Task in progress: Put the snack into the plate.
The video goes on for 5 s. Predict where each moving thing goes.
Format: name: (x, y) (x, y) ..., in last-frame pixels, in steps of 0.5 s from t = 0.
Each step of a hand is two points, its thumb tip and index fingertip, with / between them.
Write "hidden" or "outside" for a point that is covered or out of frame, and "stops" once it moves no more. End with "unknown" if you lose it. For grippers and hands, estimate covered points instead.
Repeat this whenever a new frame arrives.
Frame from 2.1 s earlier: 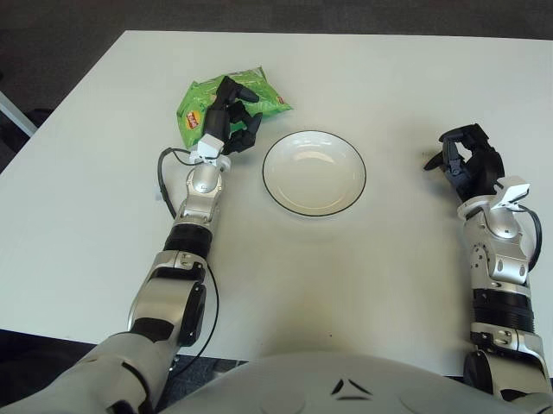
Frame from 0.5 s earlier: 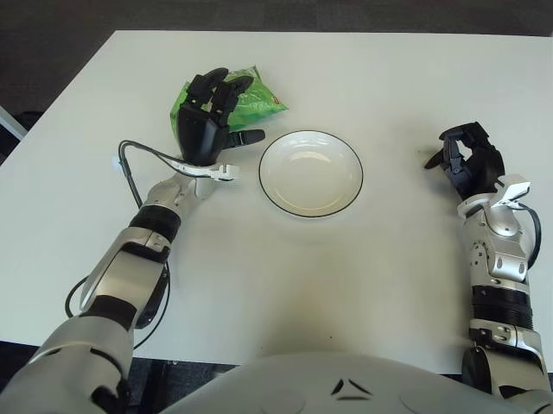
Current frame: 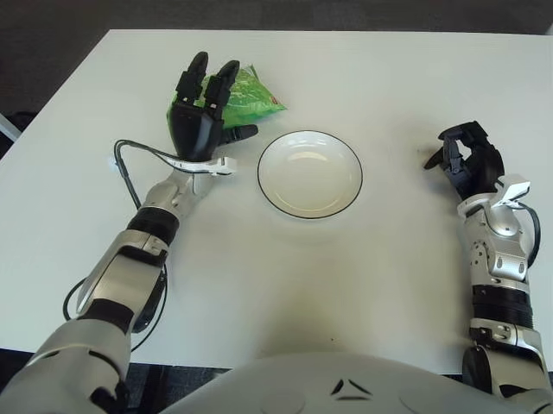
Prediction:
green snack bag: (226, 105) (226, 105) (221, 99) (216, 92) (217, 93) (219, 94) (221, 96) (223, 100) (229, 104) (237, 105) (243, 105)
left robot hand: (257, 129)/(237, 62) (251, 135)/(228, 63) (250, 133)/(222, 67) (249, 131)/(216, 71) (248, 128)/(220, 74) (248, 126)/(223, 77) (247, 124)/(227, 81) (247, 122)/(230, 86) (247, 123)/(235, 91) (250, 126)/(239, 93) (255, 130)/(244, 97)

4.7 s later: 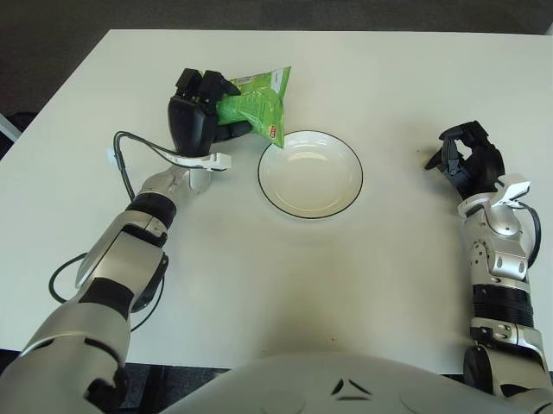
green snack bag: (239, 104) (246, 106) (257, 108) (268, 109) (289, 111) (329, 146) (332, 150) (327, 147) stops
left robot hand: (251, 127)/(240, 93) (257, 133)/(246, 100) (263, 139)/(254, 106) (269, 142)/(263, 110) (285, 143)/(282, 112) (318, 154)/(321, 124) (327, 156)/(329, 127) (319, 161)/(326, 129) (301, 159)/(314, 118) (282, 155)/(298, 104) (273, 155)/(285, 93)

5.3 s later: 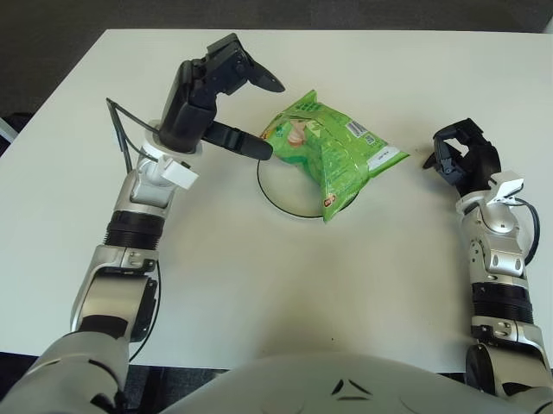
left robot hand: (271, 154)/(283, 90) (253, 107)/(256, 82) (243, 95)/(246, 89) (241, 95)/(245, 92) (242, 96)/(246, 93) (245, 99)/(251, 94) (242, 103)/(247, 95) (239, 107)/(243, 97) (233, 107)/(236, 95) (231, 108)/(232, 95) (237, 114)/(238, 101)

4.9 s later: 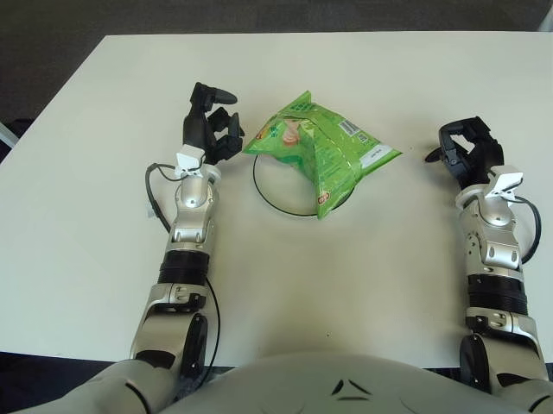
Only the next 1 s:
right robot hand: (443, 133)/(440, 131) (429, 122)/(426, 120) (420, 119)/(420, 117)

